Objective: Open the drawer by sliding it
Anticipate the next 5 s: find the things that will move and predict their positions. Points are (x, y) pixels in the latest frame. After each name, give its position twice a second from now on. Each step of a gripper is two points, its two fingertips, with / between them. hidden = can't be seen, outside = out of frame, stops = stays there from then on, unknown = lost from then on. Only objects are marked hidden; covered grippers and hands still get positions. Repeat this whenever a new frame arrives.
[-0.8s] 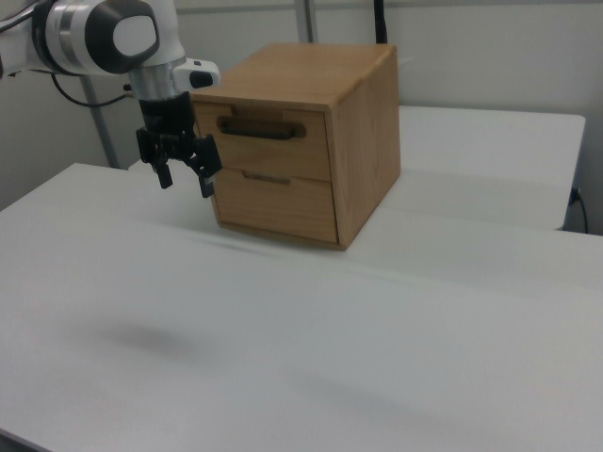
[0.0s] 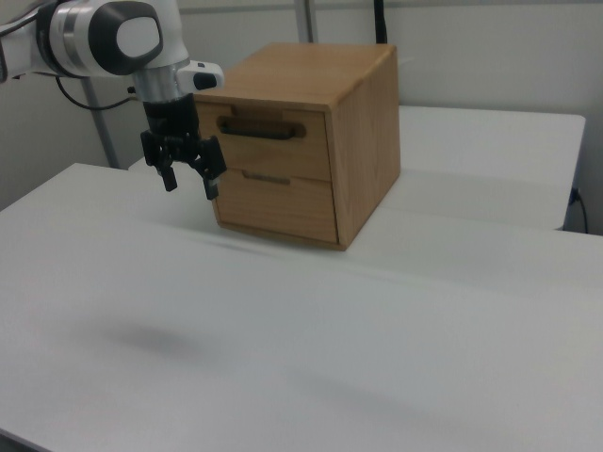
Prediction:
wooden drawer with black handle: (264, 141) (264, 141) (264, 141) (264, 141) (264, 141) (264, 141) (264, 141) (262, 144) (255, 152) (246, 162) (238, 171)
gripper: (214, 198)/(176, 190) (218, 202)/(180, 197) (199, 203)/(179, 184) (228, 173)/(232, 140) (240, 151)/(248, 114) (250, 158)/(254, 127) (250, 149)/(253, 129) (251, 143)/(253, 131) (245, 145)/(246, 138) (220, 166)/(222, 158) (203, 181)/(204, 173)

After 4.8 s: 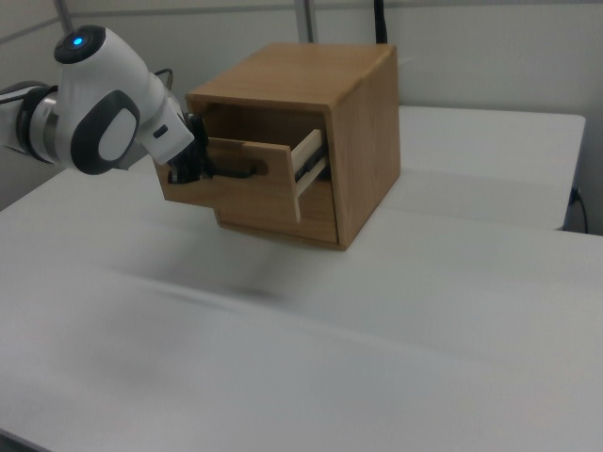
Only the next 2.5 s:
wooden drawer with black handle: (239, 169) (236, 173) (232, 176) (229, 180) stops
gripper: (210, 175)/(211, 167) (193, 188)/(195, 181) (187, 194)/(192, 171) (169, 197)/(168, 156) (169, 175)/(133, 158) (201, 185)/(161, 183)

